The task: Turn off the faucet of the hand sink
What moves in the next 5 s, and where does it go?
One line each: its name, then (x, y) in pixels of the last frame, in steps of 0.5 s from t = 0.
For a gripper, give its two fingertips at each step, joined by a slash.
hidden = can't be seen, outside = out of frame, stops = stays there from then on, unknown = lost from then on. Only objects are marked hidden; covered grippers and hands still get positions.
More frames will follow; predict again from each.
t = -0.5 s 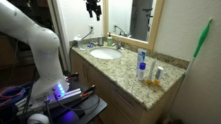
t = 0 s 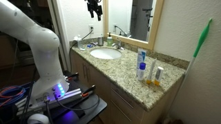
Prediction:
gripper: (100, 20)/(94, 18) (117, 25)/(112, 23) (117, 26)/(111, 23) (116, 33)/(111, 30) (117, 32)/(111, 30) (117, 32)/(112, 30) (117, 34)/(112, 32) (118, 39)/(112, 36) (118, 40)/(113, 37) (117, 40)/(115, 39) (116, 40)/(116, 40)

